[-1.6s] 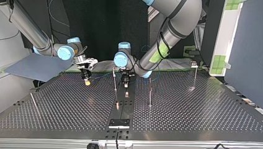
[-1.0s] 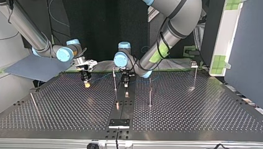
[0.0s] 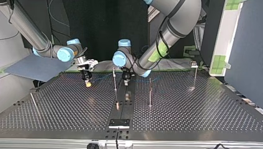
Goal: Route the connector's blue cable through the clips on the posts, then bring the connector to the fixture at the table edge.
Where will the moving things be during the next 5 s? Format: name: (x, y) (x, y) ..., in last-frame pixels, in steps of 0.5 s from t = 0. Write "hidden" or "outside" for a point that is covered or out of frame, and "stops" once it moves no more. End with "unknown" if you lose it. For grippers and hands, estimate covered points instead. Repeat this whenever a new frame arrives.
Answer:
robot's left gripper: (127, 83) (126, 78) (122, 73) (119, 68) (117, 67) (117, 68) (116, 68) (113, 64) (108, 55) (114, 51) (118, 47)

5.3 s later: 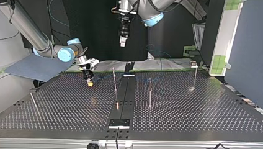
blue cable: (145, 80) (145, 80) (145, 80) (145, 80) (144, 80) (141, 80) (138, 79) (134, 78) (125, 74) (120, 73) (123, 75)
small cable connector: (90, 84) (91, 84) (91, 84) (91, 83) (90, 83) (82, 85) (73, 87) (61, 89) (38, 94) (23, 91) (32, 84)
robot's left gripper: (122, 44) (128, 39) (135, 32) (138, 27) (142, 23) (143, 25) stops
robot's right gripper: (92, 83) (92, 82) (92, 82) (92, 82) (92, 82) (83, 85) (76, 85) (64, 88) (42, 92) (27, 89) (35, 83)

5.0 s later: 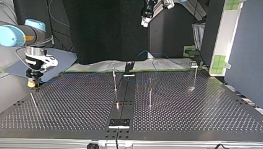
small cable connector: (32, 84) (37, 84) (35, 83) (24, 82) (32, 84) (30, 87) (33, 88) (34, 89) stops
robot's right gripper: (35, 83) (41, 82) (37, 81) (26, 81) (34, 83) (32, 85) (35, 86) (36, 88) stops

